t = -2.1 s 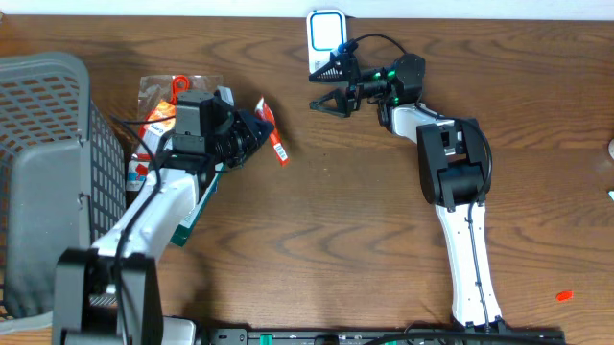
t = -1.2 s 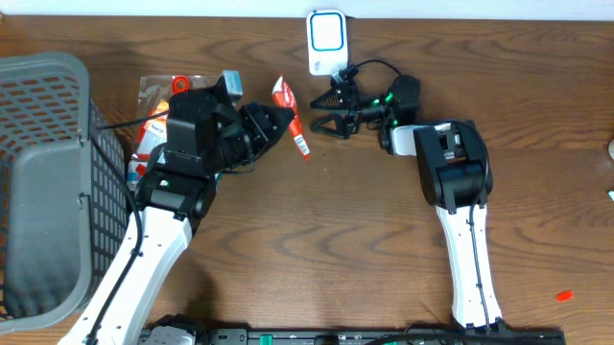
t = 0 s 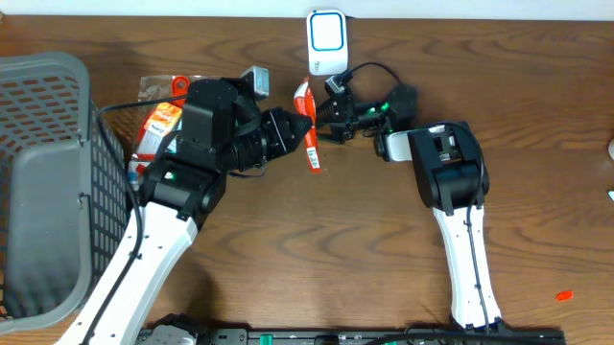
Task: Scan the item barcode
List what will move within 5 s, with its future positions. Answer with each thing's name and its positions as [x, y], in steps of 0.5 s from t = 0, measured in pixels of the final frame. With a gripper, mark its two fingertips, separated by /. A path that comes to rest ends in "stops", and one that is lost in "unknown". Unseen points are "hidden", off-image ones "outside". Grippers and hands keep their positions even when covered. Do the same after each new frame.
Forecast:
red stick sachet: [309, 124] [332, 126] [319, 115] [314, 121] [309, 122] [301, 118] [297, 115] [297, 114] [297, 113] [297, 112] [306, 120]
robot's left gripper: [318, 111]/[320, 111] [342, 111]/[343, 111] [323, 106]/[324, 107] [313, 117]/[313, 118] [310, 117]/[310, 118] [303, 114]/[303, 115] [297, 109]/[297, 110] [297, 108]/[297, 109] [296, 108]/[297, 109] [296, 106]/[296, 107] [306, 114]/[306, 115]
robot's right gripper: [309, 119]/[308, 135] [317, 113]/[317, 136] [332, 104]/[330, 127] [339, 102]/[336, 121] [322, 91]/[317, 90] [321, 81]/[317, 82] [319, 75]/[316, 87] [317, 58]/[318, 90] [383, 72]/[399, 99] [426, 39]/[447, 40] [367, 43]/[397, 38]

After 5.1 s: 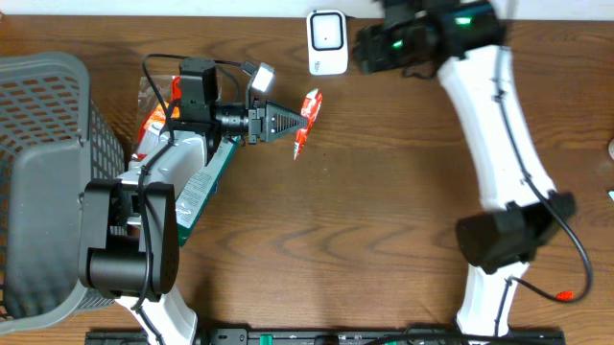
red stick sachet: [308, 122] [308, 122] [307, 121] [307, 121] [307, 121] [307, 121] [308, 122] [309, 123] [312, 124] [359, 114] [372, 100]
robot's right gripper: [348, 58]/[376, 53] [313, 77]/[337, 72] [308, 87]/[330, 84] [307, 98]/[334, 97] [302, 91]/[324, 98] [301, 100]/[317, 108] [300, 104]/[320, 114] [311, 107]/[311, 107] [317, 107]/[317, 107] [359, 95]/[359, 95] [375, 82]/[375, 82]

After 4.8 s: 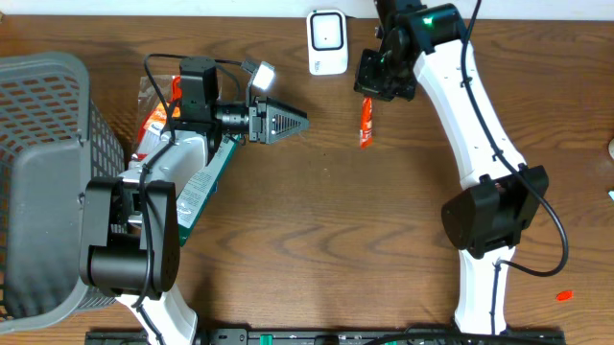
red stick sachet: [366, 112] [380, 82] [376, 67] [372, 37] [363, 14] [335, 12] [331, 25] [329, 38] [326, 24] [361, 36] [465, 66]
robot's left gripper: [309, 110]/[308, 121] [283, 101]/[283, 110] [248, 101]/[250, 108] [247, 101]/[251, 108] [242, 115]/[253, 116] [229, 132]/[249, 133] [226, 133]/[247, 134] [226, 133]/[247, 134] [226, 132]/[247, 134] [226, 135]/[247, 136] [228, 137]/[249, 138]
robot's right gripper: [369, 93]/[369, 93] [377, 58]/[377, 58] [368, 40]/[368, 40] outside outside [304, 7]/[304, 7] [304, 23]/[304, 23] [308, 41]/[308, 41] [308, 31]/[308, 31] [333, 17]/[333, 17] [459, 38]/[459, 38]

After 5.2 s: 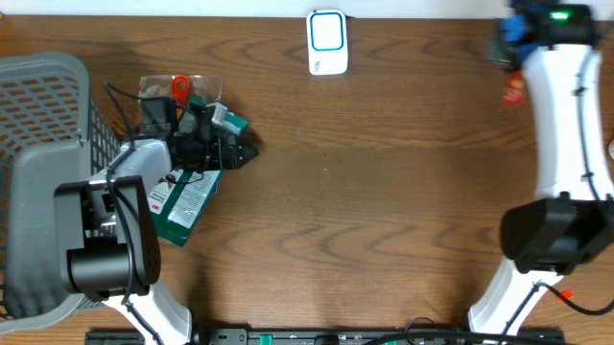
red stick sachet: [517, 79] [594, 111] hidden hidden [610, 218] stops
robot's left gripper: [238, 138]/[259, 140] [269, 145]/[289, 151] [289, 151]/[310, 159] [297, 129]/[325, 146] [294, 127]/[324, 144] [229, 118]/[275, 125] [153, 148]/[201, 136] [147, 163]/[192, 150] [152, 163]/[196, 150] [130, 158]/[173, 140] [128, 144]/[172, 125]
robot's right gripper: [525, 51]/[525, 51] outside outside outside outside [548, 60]/[585, 84] [332, 82]/[364, 87] [261, 127]/[282, 134] [248, 139]/[267, 148] [216, 164]/[237, 170] [203, 164]/[222, 171]

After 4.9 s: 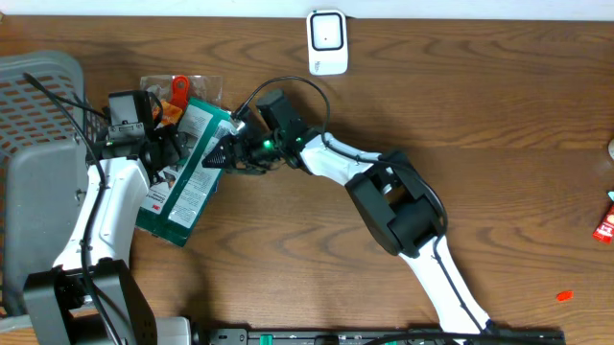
green and white flat packet: [188, 172] [185, 171] [185, 171] [253, 146] [268, 163] [240, 172] [241, 172] [242, 173] [245, 173] [263, 165] [271, 172]
bagged red brush and dustpan set: [177, 133] [177, 133] [177, 135] [233, 123] [251, 128] [239, 130] stops
robot's left gripper: [128, 146]/[172, 127] [116, 148]/[160, 126] [116, 150]/[160, 129] [133, 148]/[175, 127] [138, 147]/[179, 127] [138, 147]/[180, 127] [139, 147]/[180, 127] [139, 147]/[180, 127] [139, 148]/[180, 128] [144, 155]/[185, 135] [182, 143]/[218, 134]
robot's right gripper: [204, 166]/[225, 172] [213, 168]/[216, 170] [217, 169]/[217, 169] [286, 142]/[286, 142] [296, 160]/[296, 160] [279, 174]/[279, 174] [279, 174]/[279, 174] [283, 172]/[284, 172] [285, 171]/[285, 171] [300, 158]/[300, 158] [305, 160]/[305, 160]

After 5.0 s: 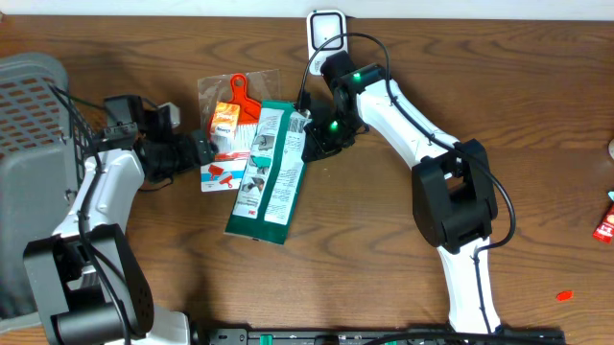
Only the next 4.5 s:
green and white flat packet: [271, 172] [273, 172] [280, 172] [284, 163] [290, 158] [295, 153] [300, 148] [304, 141] [303, 140] [317, 121]
robot's left gripper: [182, 143]/[218, 134] [229, 160]/[249, 150] [236, 166]/[251, 153] [255, 170]/[273, 160] [260, 172]/[278, 162] [261, 169]/[278, 160] [271, 150]/[279, 148] [269, 139]/[278, 141] [269, 113]/[281, 115] [298, 101]/[310, 103]
robot's right gripper: [305, 160]/[305, 160] [308, 159]/[308, 159] [311, 158]/[311, 158] [307, 143]/[307, 143] [308, 143]/[308, 143] [305, 132]/[305, 132] [305, 127]/[305, 127] [304, 121]/[304, 121] [304, 119]/[304, 119] [311, 107]/[311, 107]

